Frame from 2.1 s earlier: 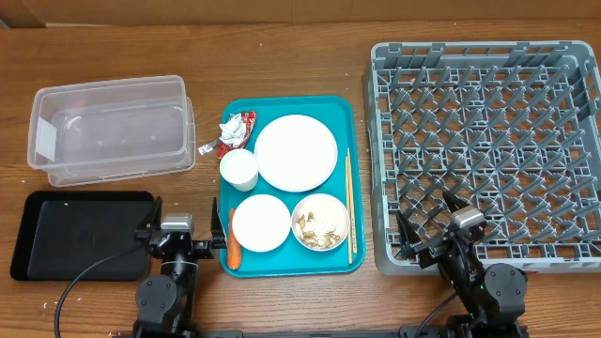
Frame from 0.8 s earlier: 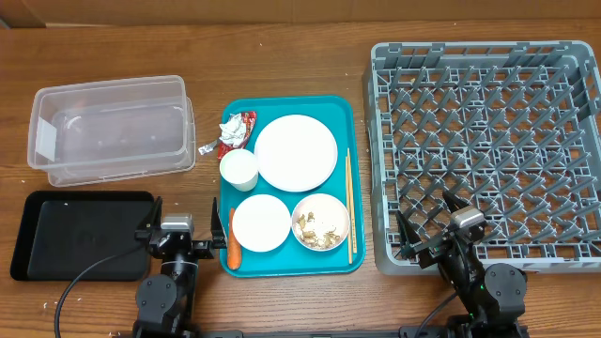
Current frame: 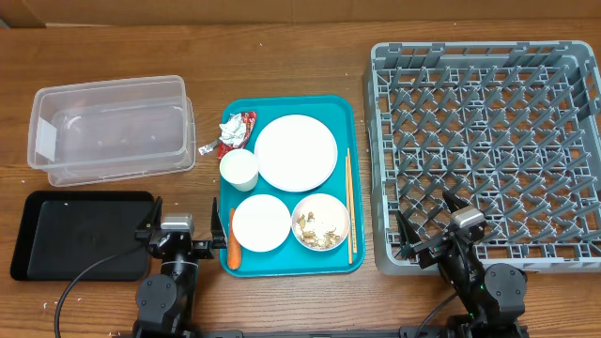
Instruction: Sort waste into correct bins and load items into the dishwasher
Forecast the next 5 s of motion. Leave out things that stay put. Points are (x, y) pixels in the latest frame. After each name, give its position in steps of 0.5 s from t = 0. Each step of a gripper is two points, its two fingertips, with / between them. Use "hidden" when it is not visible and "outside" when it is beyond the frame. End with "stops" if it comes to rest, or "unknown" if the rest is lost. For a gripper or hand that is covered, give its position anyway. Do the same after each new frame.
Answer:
white cup: (239, 169) (239, 169) (239, 169) (239, 169) (239, 169) hidden hidden hidden hidden (288, 142) (332, 163)
robot's left gripper: (161, 198)/(214, 199) (166, 198)/(218, 200) (199, 187)/(250, 213) (191, 162)/(245, 181) (236, 152)/(277, 173) (237, 176)/(278, 183) (242, 168)/(271, 171) (261, 175)/(261, 175) (269, 143)/(269, 143) (290, 138)/(290, 138) (326, 168)/(326, 168)
robot's right gripper: (397, 214)/(441, 193) (397, 214)/(441, 193) (385, 229)/(424, 200) (391, 233)/(430, 207) (388, 237)/(422, 212) (402, 206)/(445, 207) (396, 207)/(438, 212) (396, 211)/(438, 216) (389, 199)/(428, 202) (369, 191)/(384, 176) (357, 200)/(368, 181)

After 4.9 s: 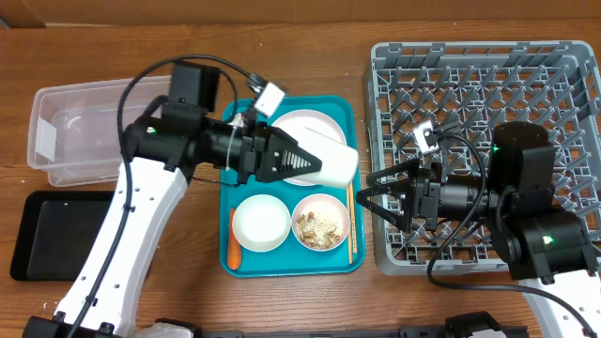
white cup: (328, 160) (346, 172) (347, 174) (347, 174) (347, 174) (347, 174) (347, 178) (387, 179) (462, 184) (498, 215) (483, 235)
robot's left gripper: (322, 165)/(322, 165) (340, 181)/(340, 181) (341, 182)/(341, 182) (341, 182)/(341, 182) (341, 182)/(341, 182) (341, 182)/(341, 182) (343, 177)/(339, 187) (306, 141)/(302, 147) (304, 142)/(299, 151) stops
robot's right gripper: (358, 204)/(368, 184) (340, 203)/(350, 182) (336, 205)/(346, 185) (342, 211)/(360, 177) (349, 197)/(364, 176) (350, 198)/(362, 179) (351, 199)/(360, 183) (383, 206)/(402, 198) (479, 196)/(509, 206) (494, 209)/(522, 225) (479, 204)/(529, 233)

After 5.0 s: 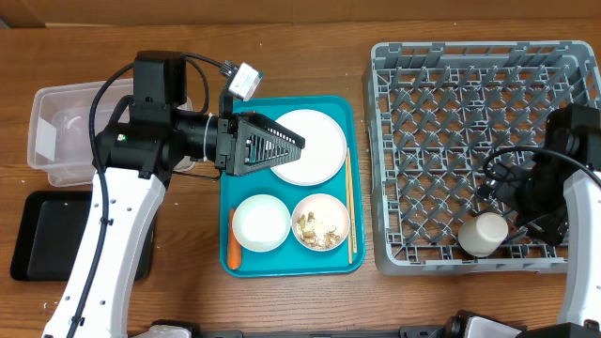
robot's left gripper: (304, 143)/(299, 152) (311, 154)/(336, 166) (263, 155)/(299, 157) (250, 167)/(287, 167) (222, 157)/(274, 157) (207, 178)/(263, 179) stops
robot's right gripper: (479, 204)/(529, 233) (475, 175)/(522, 204) (460, 180)/(501, 204) (430, 188)/(466, 194) (362, 169)/(395, 169) (338, 147)/(361, 147) (328, 141)/(350, 140) (330, 149)/(351, 146) (337, 151)/(344, 150) (341, 152)/(341, 151) (344, 138)/(344, 138)

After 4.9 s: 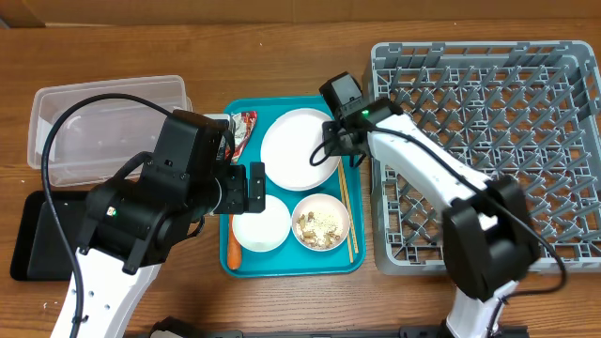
pale pink plate: (301, 149) (332, 125) (458, 86) (544, 59) (555, 66) (558, 77) hidden hidden (532, 102) stops
robot's left gripper: (206, 179)/(263, 180) (208, 178)/(264, 179) (211, 180)/(266, 181) (217, 180)/(272, 182) (220, 182)/(274, 183) (220, 182)/(274, 184) (220, 183)/(274, 184) (222, 182)/(276, 184) (178, 200)/(239, 201) (226, 220)/(257, 221) (231, 215)/(258, 216)
robot's right gripper: (343, 143)/(343, 143) (368, 127)/(368, 127) (515, 97)/(515, 97) (585, 68)/(586, 68) (589, 62)/(590, 62) (580, 71)/(580, 71) (548, 77)/(599, 58) (518, 65)/(587, 62) (362, 164)/(413, 151) (357, 179)/(407, 184) (362, 182)/(413, 190)

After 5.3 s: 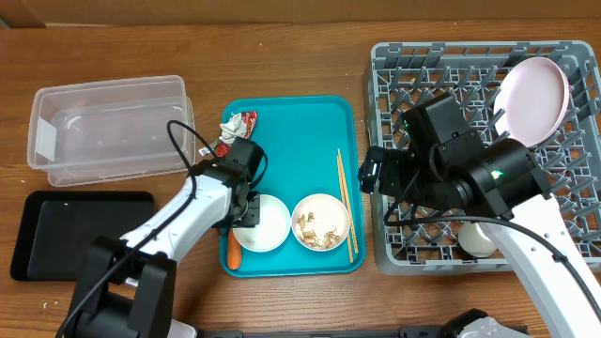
empty white bowl: (261, 223) (263, 206) (276, 186) (291, 175) (318, 163) (352, 147) (446, 110) (522, 84) (509, 93) (495, 101) (494, 101)
robot's left gripper: (228, 219)/(246, 219) (238, 218)/(238, 218) (249, 184)/(249, 184) (268, 173)/(268, 173) (265, 171)/(266, 171) (244, 168)/(290, 172) (235, 160)/(285, 170) (234, 163)/(284, 175) (233, 162)/(283, 176) (233, 163)/(283, 176) (232, 170)/(282, 182)
robot's right gripper: (363, 183)/(414, 192) (364, 182)/(416, 191) (345, 185)/(392, 184) (316, 194)/(358, 186) (328, 182)/(329, 182) (403, 150)/(403, 150) (554, 114)/(554, 114) (541, 94)/(541, 94) (534, 90)/(534, 90) (472, 98)/(502, 82) (431, 91)/(465, 73)

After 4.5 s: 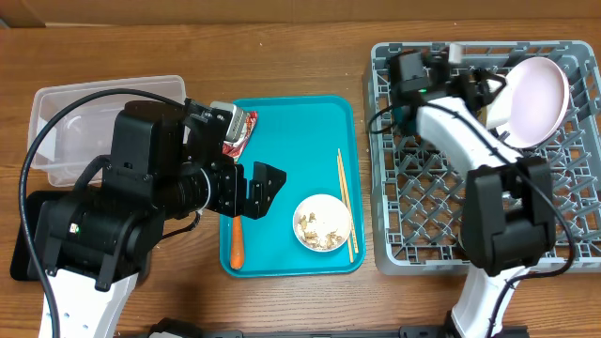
pink bowl with food scraps: (322, 223) (322, 223) (322, 223) (322, 223) (322, 223) (323, 220) (325, 214) (303, 218) (253, 214) (162, 219) (117, 233)
robot's left gripper: (233, 163)/(283, 176) (232, 170)/(282, 182) (220, 153)/(274, 170) (220, 185)/(261, 190) (281, 181)/(302, 188) (299, 197)/(311, 203) (308, 204)/(308, 204) (274, 210)/(274, 210) (225, 208)/(225, 208) (123, 235)/(123, 235) (77, 255)/(78, 255)
robot's right gripper: (472, 98)/(502, 82) (431, 91)/(465, 73) (382, 145)/(431, 133) (362, 175)/(404, 178) (410, 170)/(460, 186) (413, 178)/(465, 195) (415, 183)/(467, 200) (415, 182)/(467, 199) (415, 181)/(469, 199) stops

